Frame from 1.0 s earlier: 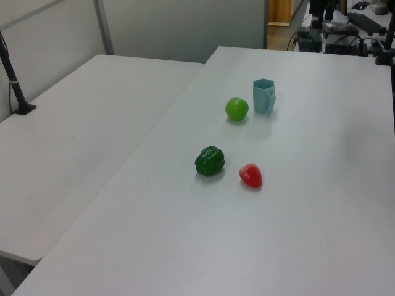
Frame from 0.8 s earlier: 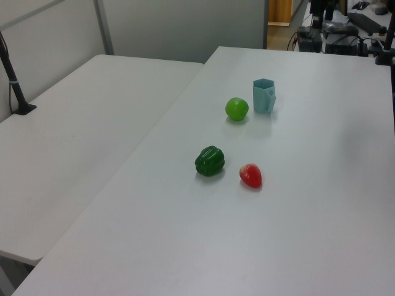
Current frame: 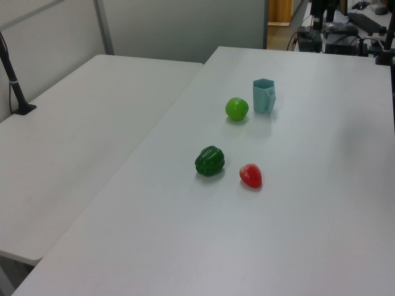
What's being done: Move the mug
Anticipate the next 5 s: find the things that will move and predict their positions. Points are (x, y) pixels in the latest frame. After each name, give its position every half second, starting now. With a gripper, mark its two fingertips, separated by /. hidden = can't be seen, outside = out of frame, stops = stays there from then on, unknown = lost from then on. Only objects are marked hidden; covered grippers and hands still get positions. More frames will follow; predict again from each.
teal mug: (264, 96) (264, 96) (264, 96) (264, 96) (264, 96) (264, 96) (264, 96) (264, 96) (260, 95) (260, 91) (266, 79)
gripper: (329, 22)/(317, 30) (315, 44)/(299, 51) (303, 60)/(283, 67) (294, 77)/(274, 83) (284, 91)/(265, 97) (282, 94)/(264, 100) (278, 99)/(265, 103) (276, 100)/(267, 103) (274, 101)/(269, 102) (273, 95)/(268, 97) (279, 80)/(273, 82)

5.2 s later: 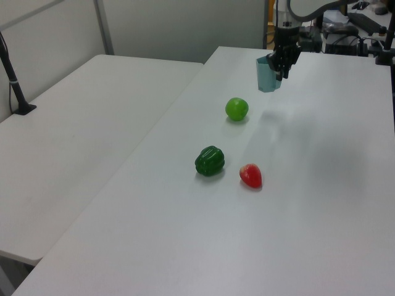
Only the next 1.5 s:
teal mug: (268, 74) (277, 95) (281, 121) (283, 132)
gripper: (284, 78)/(279, 80) (298, 97)/(294, 100) (303, 128)/(299, 131) (303, 133)/(297, 138)

